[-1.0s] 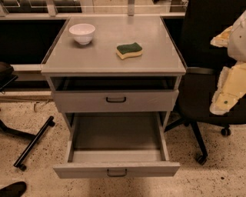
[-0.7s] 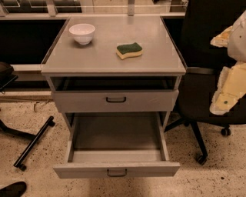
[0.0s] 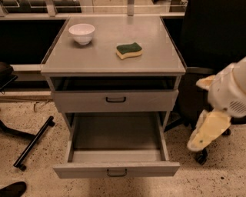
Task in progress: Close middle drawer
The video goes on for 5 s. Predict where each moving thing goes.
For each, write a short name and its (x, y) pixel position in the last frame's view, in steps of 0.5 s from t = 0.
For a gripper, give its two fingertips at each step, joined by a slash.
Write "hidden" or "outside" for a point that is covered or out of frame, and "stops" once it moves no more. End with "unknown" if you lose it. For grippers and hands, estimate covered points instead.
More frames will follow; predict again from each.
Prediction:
gray drawer with black handle: (117, 149) (117, 149) (117, 149) (117, 149) (117, 149) (117, 149) (117, 146) (117, 141) (117, 137) (117, 136) (117, 132)
robot gripper: (197, 83)/(191, 148) (172, 122)/(166, 180) (158, 144)/(154, 194) (152, 156)/(148, 195) (147, 166)/(143, 195) (142, 176)/(137, 195) (135, 174)/(130, 195) (127, 167)/(121, 195) (119, 160)/(113, 195) (116, 156)/(111, 193) (113, 145)/(108, 179)

